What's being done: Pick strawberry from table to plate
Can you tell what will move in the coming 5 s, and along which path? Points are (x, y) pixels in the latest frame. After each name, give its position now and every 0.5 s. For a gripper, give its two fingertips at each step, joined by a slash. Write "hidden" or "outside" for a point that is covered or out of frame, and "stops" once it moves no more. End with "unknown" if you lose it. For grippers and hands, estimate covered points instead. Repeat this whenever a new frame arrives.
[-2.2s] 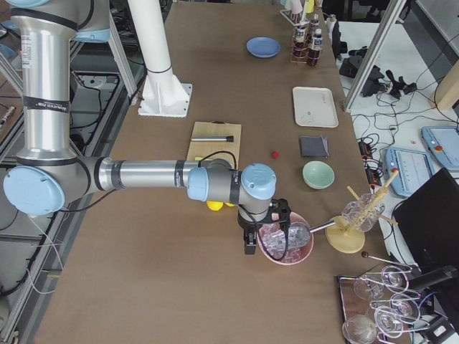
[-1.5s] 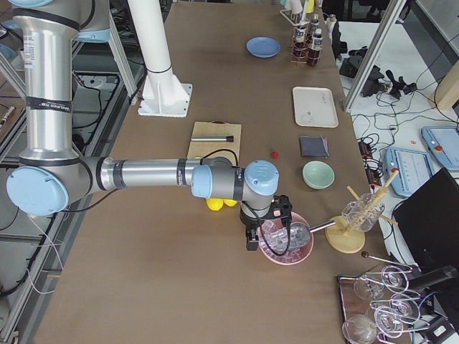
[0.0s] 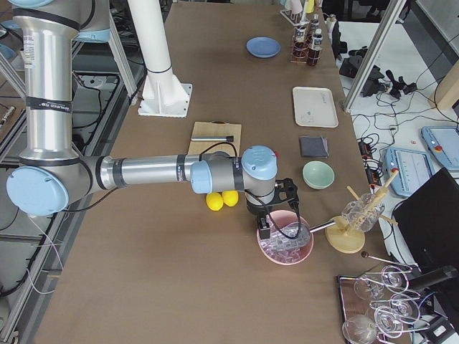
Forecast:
robot's left gripper: outside outside (279, 12)/(277, 17) (272, 28)/(270, 33) (267, 35)/(266, 38) (266, 37)/(265, 39) (265, 39)/(264, 41) (264, 40)/(263, 41) (263, 41)/(263, 42) stops
robot's right gripper: (257, 212)/(264, 237) (258, 219)/(265, 243) (263, 207)/(267, 232) (264, 201)/(268, 226) stops

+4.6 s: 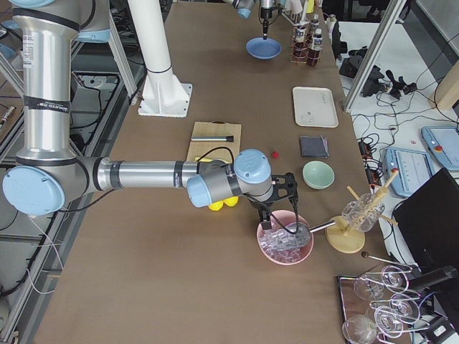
blue plate: (263, 48) (264, 58) (261, 72) (255, 89) (252, 102) (256, 102) stops
robot's left gripper: (264, 42)/(264, 42) (264, 47)/(264, 47) (260, 70)/(260, 70) (252, 87)/(252, 87) (251, 91)/(251, 91) (256, 89)/(257, 89) (258, 87)/(258, 90) (266, 64)/(266, 67) (271, 48)/(271, 50) (271, 44)/(272, 46) (271, 44)/(271, 46)
robot's right gripper: (264, 199)/(268, 224) (265, 198)/(268, 223) (264, 198)/(268, 223) (264, 199)/(267, 224) (263, 199)/(267, 224) (263, 200)/(266, 225) (264, 199)/(267, 224) (275, 173)/(275, 196) (271, 138)/(269, 154) (269, 138)/(268, 153) (277, 144)/(278, 158)

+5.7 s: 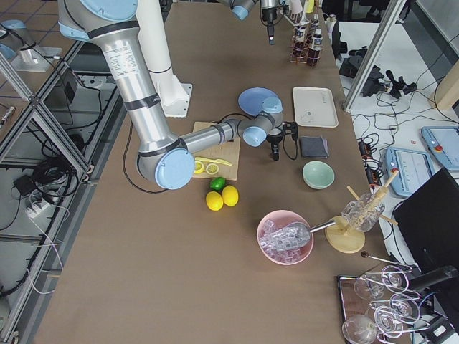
robot's left gripper: (271, 45)/(271, 47) (271, 45)/(271, 47) (270, 45)/(271, 48) (268, 47)/(269, 50) (276, 25)/(276, 29) outside outside outside outside outside outside
robot's right gripper: (275, 148)/(276, 160) (276, 150)/(276, 156) (272, 122)/(272, 127) (259, 93)/(259, 98) (254, 93)/(254, 97) (254, 94)/(254, 99) (260, 97)/(260, 101) (261, 100)/(261, 105) (262, 94)/(262, 106) (275, 90)/(275, 103) (291, 115)/(294, 129)

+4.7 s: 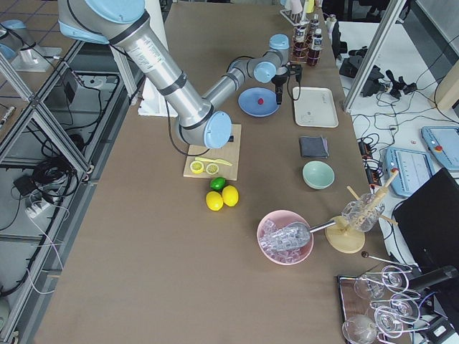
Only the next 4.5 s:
robot's right gripper: (284, 98)/(284, 111) (294, 132)/(299, 149) (278, 188)/(284, 210) (254, 225)/(255, 251) (247, 235)/(247, 261) stops

